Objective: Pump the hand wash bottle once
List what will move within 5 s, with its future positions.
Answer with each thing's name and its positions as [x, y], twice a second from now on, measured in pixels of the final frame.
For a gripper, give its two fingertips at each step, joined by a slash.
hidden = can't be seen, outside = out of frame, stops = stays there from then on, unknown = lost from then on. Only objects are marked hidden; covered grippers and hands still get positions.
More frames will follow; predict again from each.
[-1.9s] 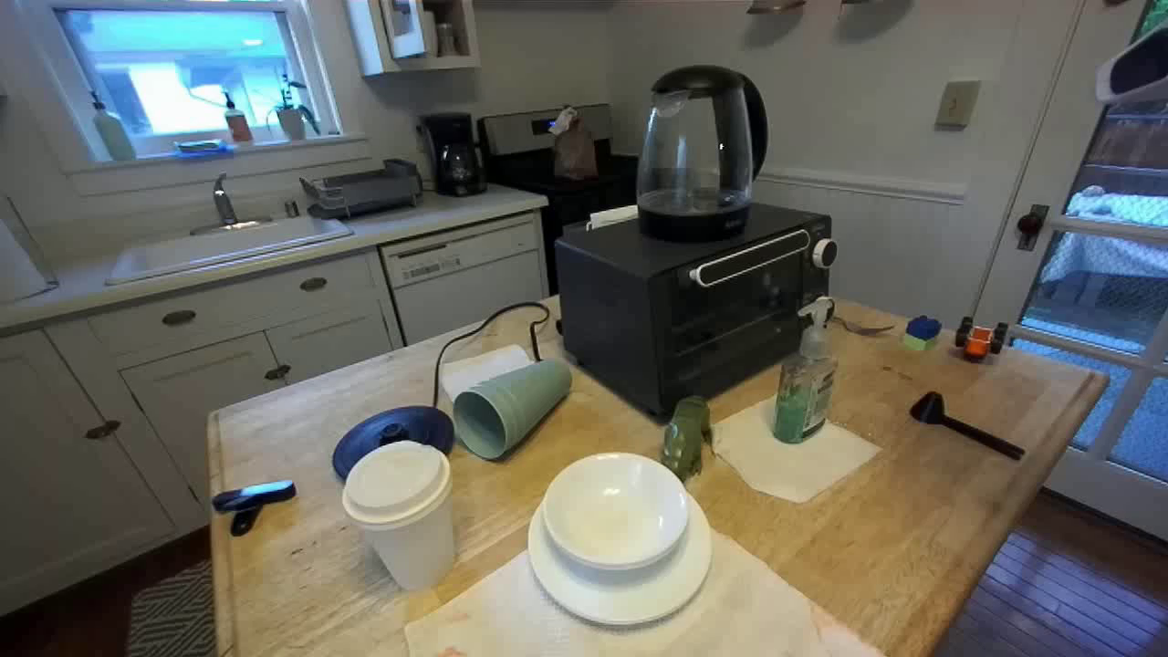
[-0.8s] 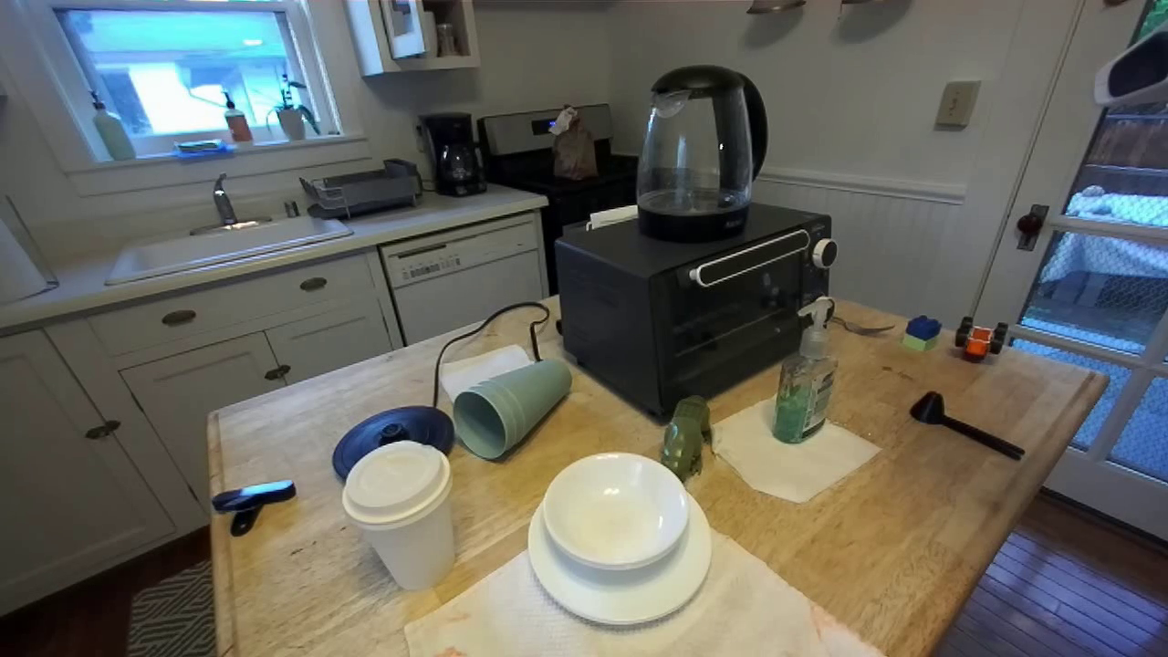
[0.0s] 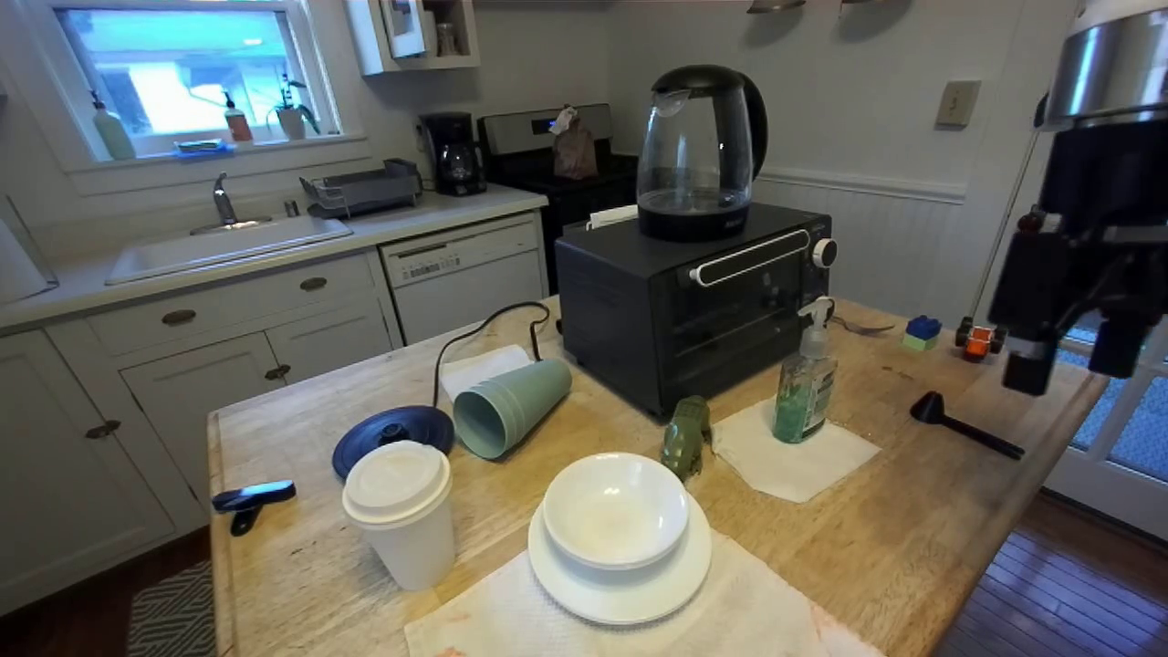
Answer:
gripper: [1110, 374]/[1029, 391] [982, 355]/[879, 357] [938, 340]/[835, 336] [913, 329]/[816, 312] [887, 323]/[799, 294] [870, 337]/[795, 306] [849, 333]/[810, 315] [833, 323]/[816, 315] [821, 309]/[803, 302] stops

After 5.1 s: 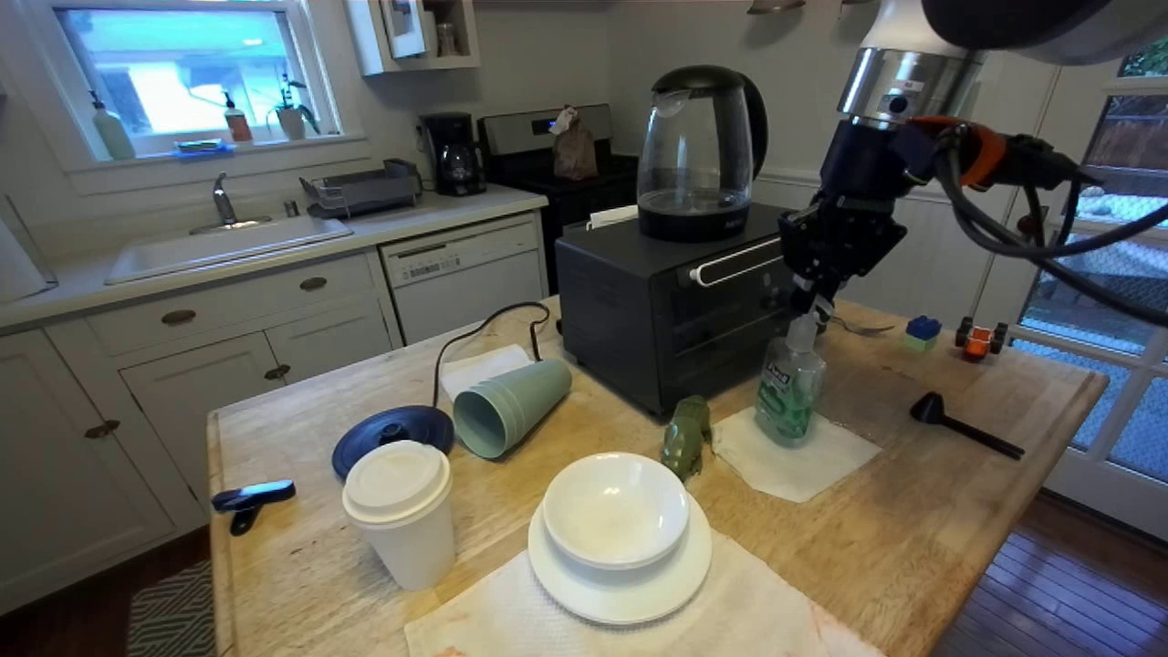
clear pump bottle with green gel: [790, 385] [818, 404] [827, 402] [820, 396] [808, 388] stops
gripper: [815, 311]/[801, 311] [842, 328]/[829, 329] [848, 329]/[836, 331] [844, 326]/[832, 329] [824, 318]/[812, 321] [817, 301]/[789, 306] [830, 278]/[796, 283] [837, 290]/[836, 291] [840, 294]/[839, 294] [828, 299]/[828, 299] [818, 301]/[818, 301]

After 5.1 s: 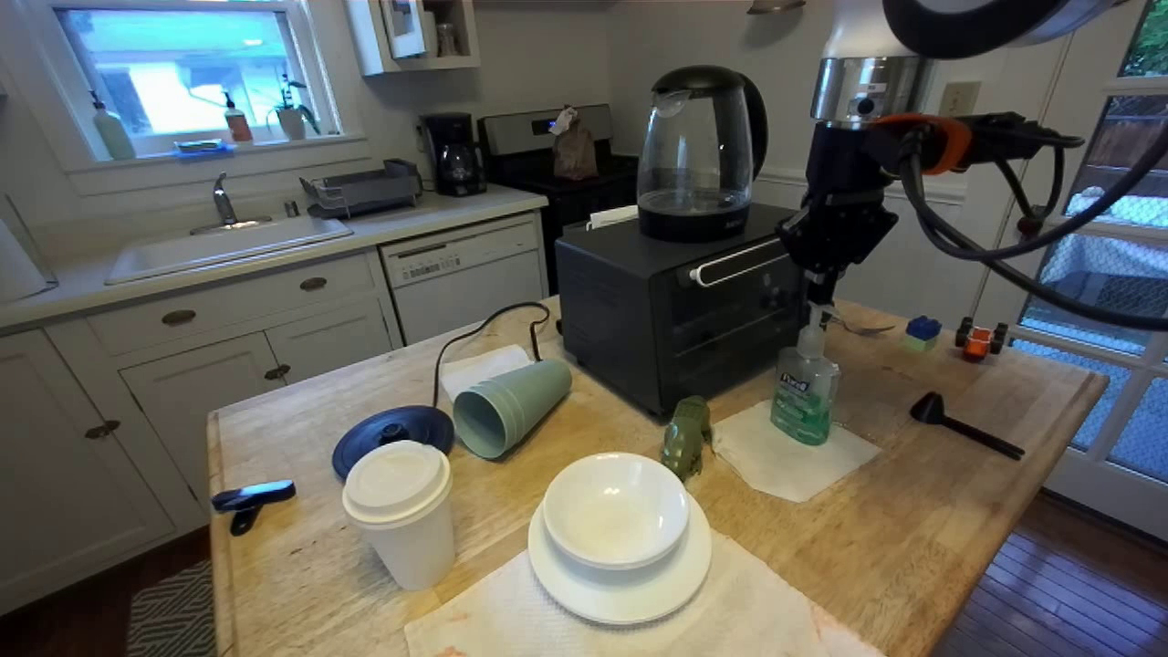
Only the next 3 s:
gripper: [818, 302]/[818, 302] [818, 306]/[817, 306] [820, 307]/[819, 307] [819, 306]/[819, 306] [819, 300]/[818, 300] [832, 277]/[804, 282] [869, 237]/[804, 246]

